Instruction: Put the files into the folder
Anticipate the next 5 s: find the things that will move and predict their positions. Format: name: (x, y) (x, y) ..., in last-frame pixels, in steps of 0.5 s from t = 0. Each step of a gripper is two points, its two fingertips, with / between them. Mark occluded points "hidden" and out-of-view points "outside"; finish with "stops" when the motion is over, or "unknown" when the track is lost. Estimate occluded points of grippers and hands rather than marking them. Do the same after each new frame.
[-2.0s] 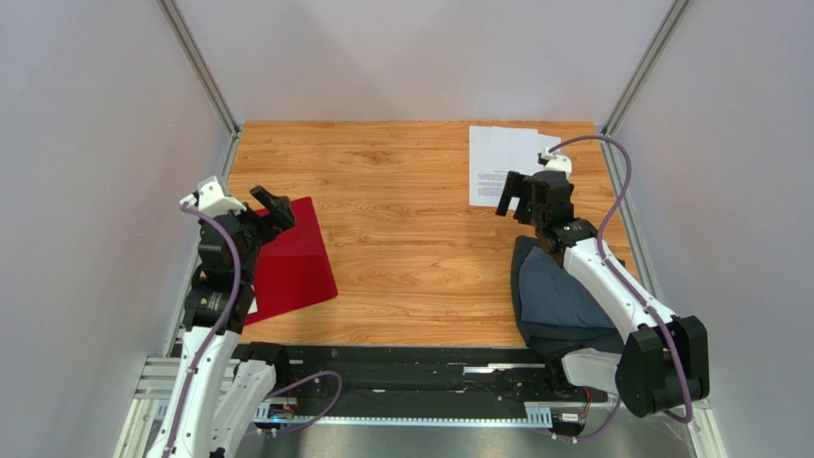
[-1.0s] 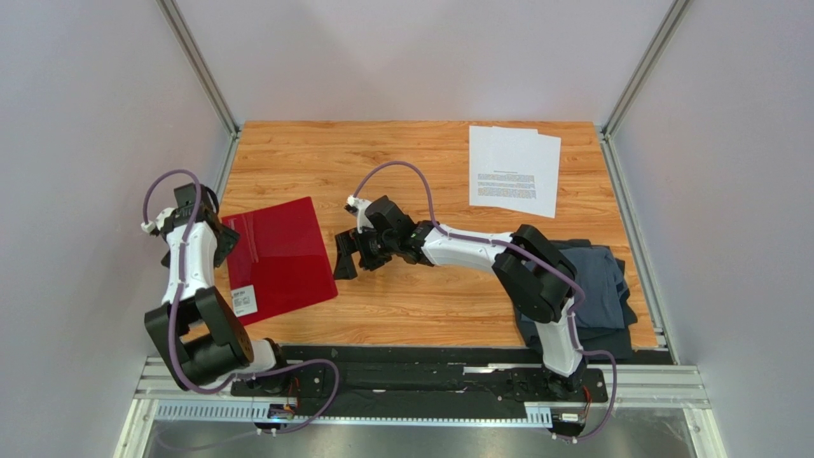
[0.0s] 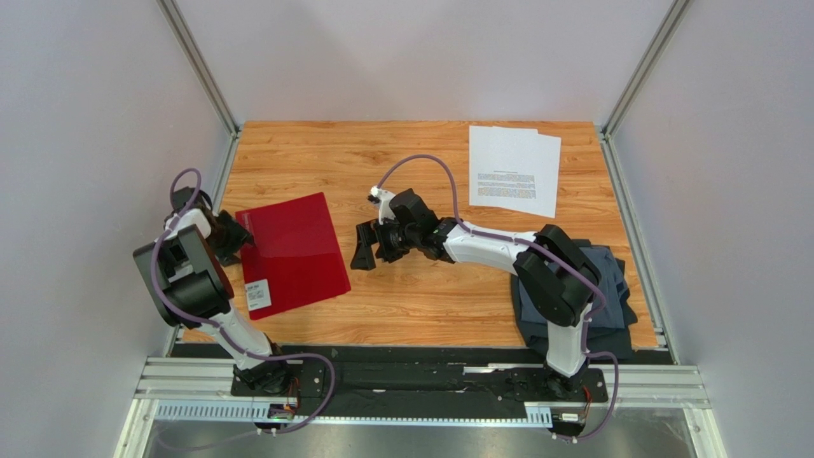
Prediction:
red folder: (290, 254) (363, 238) (364, 238) (364, 238) (364, 238) (364, 237) (359, 233) (355, 224) (342, 220) (346, 228) (334, 245)
robot's left gripper: (241, 259)/(254, 245) (322, 271)/(333, 260) (326, 253)/(336, 245) (332, 258)/(342, 251) (333, 260)/(343, 253) (333, 262)/(343, 256) (334, 264)/(345, 258) (330, 248)/(349, 236) (339, 216)/(359, 198) (343, 197)/(363, 176) (353, 196)/(353, 196)
robot's right gripper: (353, 265)/(376, 256) (390, 246)/(415, 245) (402, 276)/(424, 283) (385, 279)/(400, 290) (381, 283)/(391, 292) (380, 282)/(384, 289) (383, 279)/(383, 280) (378, 266)/(378, 266) (375, 266)/(375, 266) (379, 272)/(379, 272) (379, 278)/(380, 278)

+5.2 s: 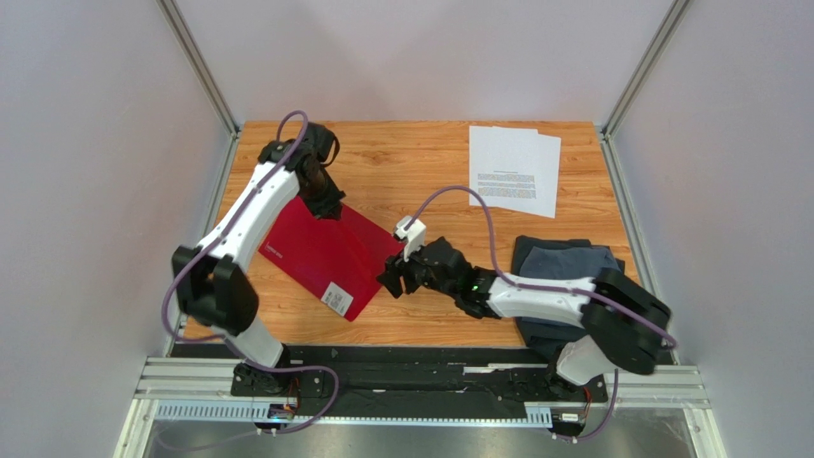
red folder: (328, 253) (360, 258) (365, 263) (366, 258) (373, 254) (361, 257) (348, 264) stops
robot's left gripper: (339, 217)/(339, 217) (324, 241)/(324, 241) (286, 257)/(286, 257) (255, 283)/(271, 266) (293, 227)/(310, 219) (313, 218)/(321, 210) (293, 254)/(299, 246) (313, 269)/(314, 267) (315, 269)/(316, 267) (333, 258)/(335, 255) (338, 272)/(338, 271)
robot's right gripper: (377, 278)/(392, 265) (375, 250)/(398, 242) (381, 264)/(404, 259) (390, 241)/(415, 233) (344, 258)/(363, 246) (341, 277)/(355, 268) (374, 260)/(388, 257) (385, 245)/(399, 243) (367, 273)/(378, 271) (374, 253)/(386, 249) (350, 268)/(359, 270)

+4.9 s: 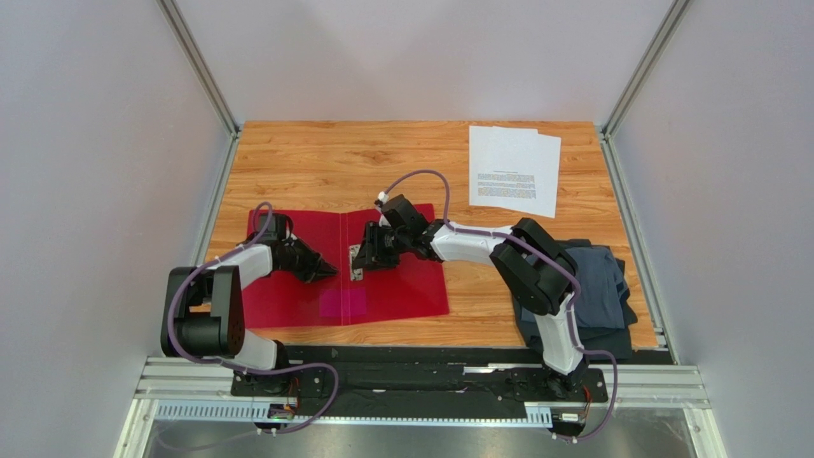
red folder: (345, 267) (345, 267) (345, 267) (344, 267) (342, 266) (341, 265) (339, 262) (339, 259) (353, 256) stops
robot's left gripper: (336, 271)/(337, 270) (340, 273)/(341, 272) (340, 273)/(340, 273) (341, 272)/(343, 270) (343, 275)/(344, 273) (343, 276)/(344, 275) (341, 250)/(342, 248) (336, 262)/(337, 261) (336, 262)/(337, 261) (355, 230)/(363, 225) (355, 238)/(359, 235)
robot's right gripper: (354, 266)/(365, 268) (351, 271)/(356, 272) (354, 276)/(357, 276) (353, 276)/(357, 276) (349, 275)/(352, 276) (350, 275)/(350, 275) (354, 272)/(354, 272) (357, 269)/(357, 269) (369, 262)/(369, 262) stops

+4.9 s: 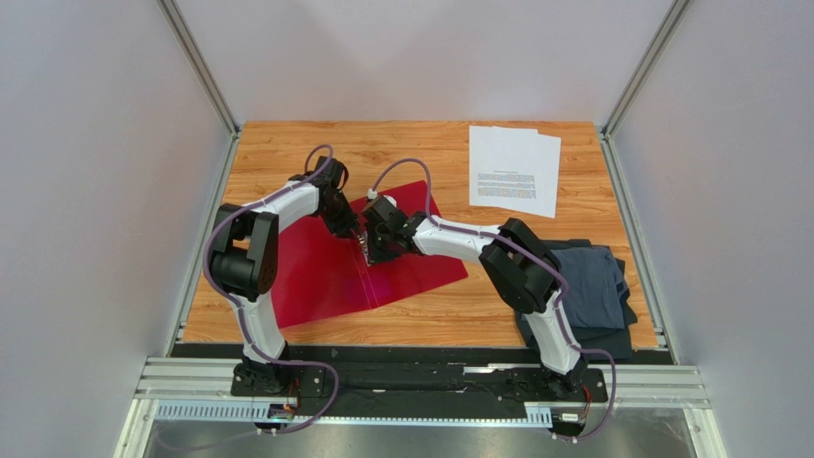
robot's right gripper: (371, 263)/(371, 263) (372, 262)/(372, 262) (376, 263)/(376, 263) (383, 258)/(383, 258) (379, 266)/(387, 265) (377, 255)/(381, 255) stops

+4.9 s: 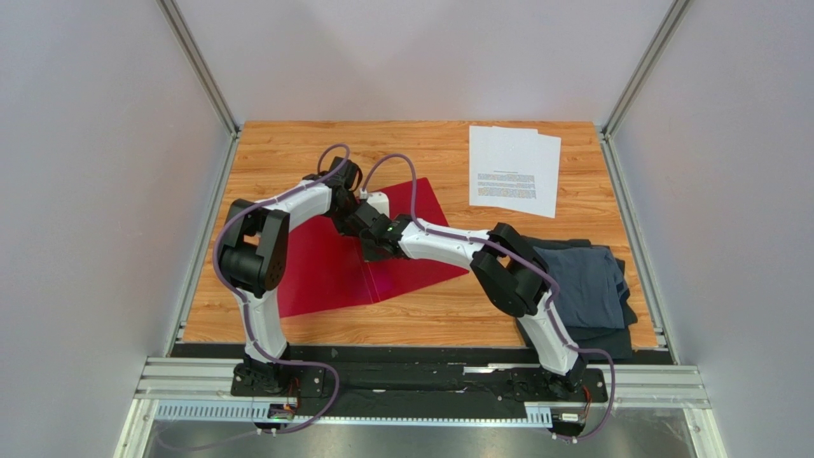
robot's right gripper: (376, 256)/(376, 256) (379, 253)/(381, 253) (375, 257)/(382, 256) (373, 260)/(377, 260) (373, 259)/(376, 258) (375, 258)/(375, 258) (375, 258)/(375, 258) (383, 252)/(383, 252) (392, 251)/(397, 250) (365, 248)/(373, 247) (376, 261)/(379, 261)

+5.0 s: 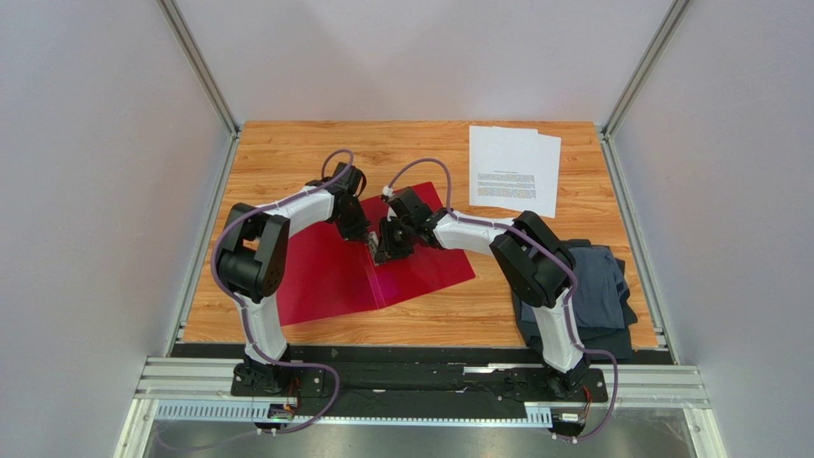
robot's right gripper: (376, 261)/(378, 261) (375, 263)/(375, 263) (375, 263)/(375, 263) (375, 263)/(375, 263) (377, 261)/(377, 261) (385, 255)/(385, 255) (393, 250)/(393, 250) (376, 260)/(384, 259) stops

